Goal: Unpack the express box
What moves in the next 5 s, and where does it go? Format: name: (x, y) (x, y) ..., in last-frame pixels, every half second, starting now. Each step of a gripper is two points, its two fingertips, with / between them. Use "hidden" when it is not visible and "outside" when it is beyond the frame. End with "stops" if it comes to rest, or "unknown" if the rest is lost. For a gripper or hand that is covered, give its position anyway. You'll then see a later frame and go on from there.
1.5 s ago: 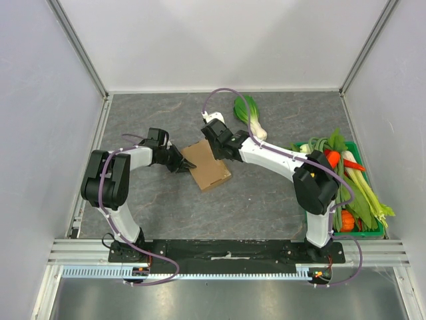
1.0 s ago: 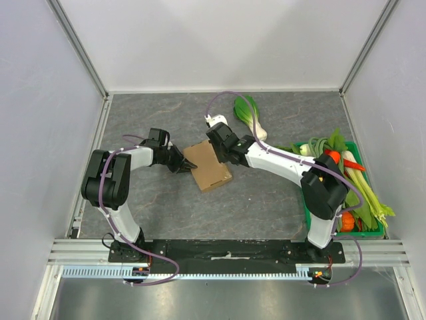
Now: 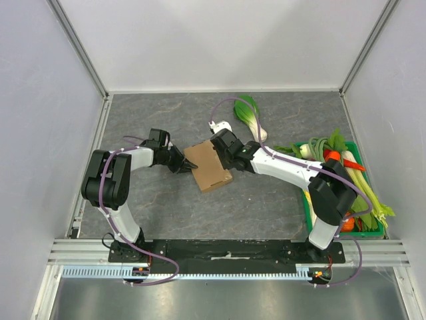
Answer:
brown cardboard express box: (208, 166) (208, 166) (209, 166) (209, 165) (208, 165) (207, 165) (202, 167) (196, 170) (198, 169) (206, 167) (210, 166)
yellow utility knife: hidden hidden hidden hidden (235, 162) hidden hidden hidden hidden (222, 143) hidden
robot's left gripper: (195, 169)/(195, 169) (195, 169)/(195, 169) (195, 168)/(195, 168) (196, 168)/(196, 168) (187, 172)/(194, 164) (189, 180)/(192, 179) (187, 195)/(188, 195) (182, 196)/(182, 196) (179, 195)/(181, 194) (180, 178)/(183, 176) (197, 144)/(200, 142)
robot's right gripper: (227, 162)/(227, 161) (231, 167)/(231, 166) (234, 173)/(235, 173) (235, 172)/(235, 172) (236, 159)/(237, 159) (232, 154)/(233, 154) (221, 170)/(221, 170) (224, 127)/(225, 127) (214, 133)/(214, 133) (229, 148)/(230, 147) (231, 176)/(231, 176)

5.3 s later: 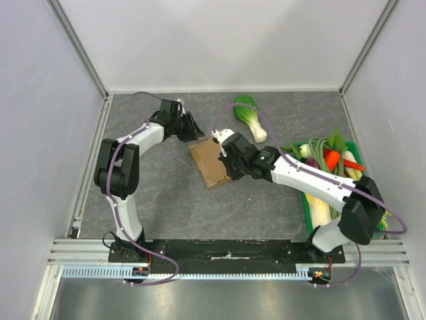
robot's left gripper: (198, 138)/(203, 135) (185, 150)/(196, 145) (187, 158)/(196, 153) (187, 160)/(196, 155) stops
robot's right gripper: (229, 172)/(230, 172) (212, 161)/(212, 161) (204, 165)/(204, 165) stops

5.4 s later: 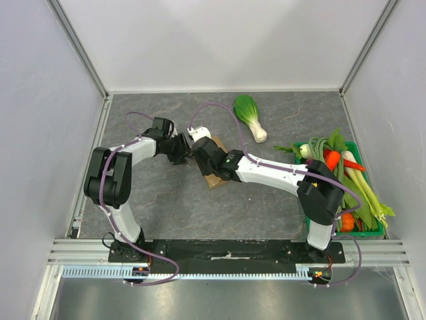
yellow utility knife: hidden hidden hidden hidden hidden hidden (217, 164) (212, 176) hidden hidden hidden
robot's left gripper: (188, 162)/(195, 158) (190, 162)/(197, 159) (191, 162)/(197, 158) (191, 162)/(197, 158) (193, 160)/(196, 158) (193, 160)/(197, 157) (189, 160)/(197, 156) (191, 141)/(201, 136) (220, 130)/(228, 128) (216, 141)/(224, 140) (208, 169)/(215, 168)
robot's right gripper: (203, 165)/(204, 165) (208, 167)/(209, 167) (213, 170)/(213, 170) (215, 174)/(215, 174) (219, 179)/(219, 179) (219, 179)/(219, 179) (217, 164)/(217, 164) (211, 173)/(211, 172) (216, 180)/(216, 180) (234, 176)/(234, 176) (246, 167)/(246, 167)

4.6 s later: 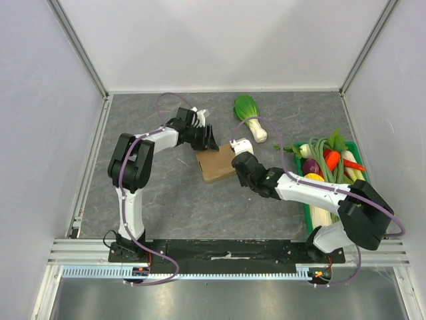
brown cardboard express box: (220, 163) (219, 165) (217, 168) (213, 164) (208, 162) (197, 159) (192, 159) (196, 159) stops
yellow utility knife: hidden hidden (241, 167) (237, 159) (231, 155) (209, 154) (200, 153) (203, 150) (212, 144) (209, 148) (208, 139)
robot's left gripper: (211, 150)/(219, 150) (209, 170)/(213, 169) (203, 170)/(206, 168) (198, 169)/(200, 167) (194, 169)/(196, 167) (189, 170)/(190, 170) (185, 170)/(186, 170) (176, 152)/(179, 151) (177, 154)/(180, 152) (187, 175)/(189, 173) (196, 176)/(198, 174)
robot's right gripper: (243, 173)/(243, 173) (245, 165)/(246, 165) (239, 166)/(240, 166) (234, 158)/(234, 158) (229, 154)/(230, 154) (208, 152)/(208, 152) (199, 151)/(200, 151) (202, 148)/(203, 148) (213, 139)/(214, 139) (209, 148)/(209, 148) (198, 140)/(198, 140)

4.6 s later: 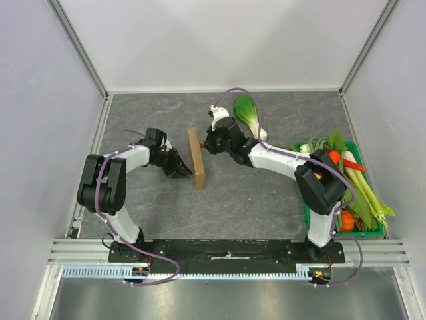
brown cardboard express box: (196, 159) (196, 160) (195, 161) (194, 162) (194, 162) (194, 162) (194, 162) (191, 166) (189, 170) (190, 173) (193, 175)
yellow utility knife: (208, 145) (208, 137) (209, 129) (216, 134) (231, 155) (234, 157) (233, 155) (232, 153) (234, 151) (236, 149) (238, 151)
robot's left gripper: (189, 176)/(191, 174) (196, 177)/(198, 174) (185, 167)/(188, 164) (172, 120)/(189, 123) (191, 122)/(199, 138) (197, 133)/(199, 151) (199, 147)/(199, 162) (202, 158)/(201, 170) (202, 164)/(204, 176) (203, 162)/(209, 171) (206, 163)/(210, 168)
robot's right gripper: (205, 144)/(206, 144) (198, 141)/(198, 141) (201, 129)/(201, 129) (219, 124)/(219, 123) (231, 155)/(231, 155) (234, 157)/(234, 157) (231, 154)/(231, 153) (232, 152)/(232, 152) (234, 148)/(235, 148) (236, 147)/(237, 147) (237, 151)/(237, 151)

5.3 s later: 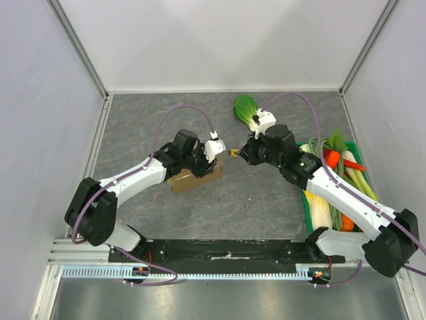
yellow utility knife: (240, 153) (240, 155) (238, 158) (238, 158) (238, 155) (238, 158) (235, 157) (235, 161) (238, 169) (234, 153) (228, 150)
robot's right gripper: (240, 151)/(241, 151) (238, 154)/(238, 153) (236, 156)/(237, 156) (236, 157)/(236, 157) (237, 155)/(238, 155) (236, 157)/(236, 157) (234, 157)/(234, 156) (234, 158)/(234, 158) (240, 170)/(240, 170) (233, 148)/(233, 148) (226, 149)/(226, 149)

